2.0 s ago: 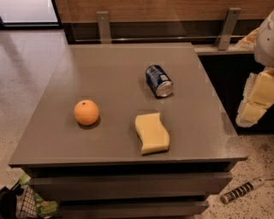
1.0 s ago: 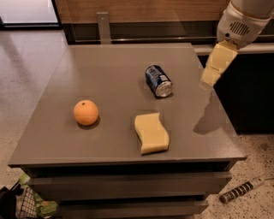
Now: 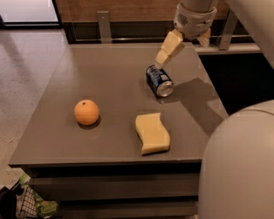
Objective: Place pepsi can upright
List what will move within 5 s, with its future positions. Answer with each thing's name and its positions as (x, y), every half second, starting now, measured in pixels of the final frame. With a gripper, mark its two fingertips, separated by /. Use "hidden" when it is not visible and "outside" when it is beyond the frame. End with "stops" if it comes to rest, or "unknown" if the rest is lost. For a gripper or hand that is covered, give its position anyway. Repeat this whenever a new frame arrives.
robot gripper: (158, 65)/(205, 45) (151, 64)/(199, 45) (144, 62)/(192, 45) (142, 67)/(192, 50) (141, 72)/(191, 55) (136, 77)/(185, 60) (133, 80)/(180, 66) (141, 85)/(182, 75) (148, 86)/(180, 77) (152, 85)/(176, 77) (154, 85)/(174, 77)

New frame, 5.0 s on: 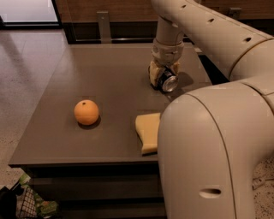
blue pepsi can: (163, 77) (163, 77) (173, 73) (187, 68) (202, 62) (195, 54) (188, 46) (175, 45) (164, 46) (156, 51) (151, 59)
robot gripper: (154, 85)/(174, 77) (154, 85)/(174, 77) (163, 81)/(180, 72) (176, 75)/(189, 65) (189, 69)/(198, 58) (184, 64)/(192, 51) (179, 58)/(187, 44) (167, 57)/(174, 42) (156, 58)/(162, 44) (148, 62)/(154, 48) (143, 69)/(148, 55)

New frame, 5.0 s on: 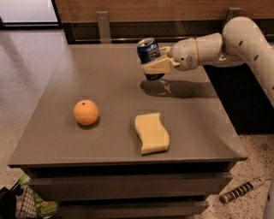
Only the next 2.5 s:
blue pepsi can: (151, 59) (151, 63) (155, 67) (158, 69) (161, 71) (163, 72)
robot gripper: (143, 69)/(148, 55) (142, 72)/(148, 58) (146, 76)/(152, 62) (149, 77)/(155, 64) (151, 79)/(158, 66) (153, 80)/(160, 67)

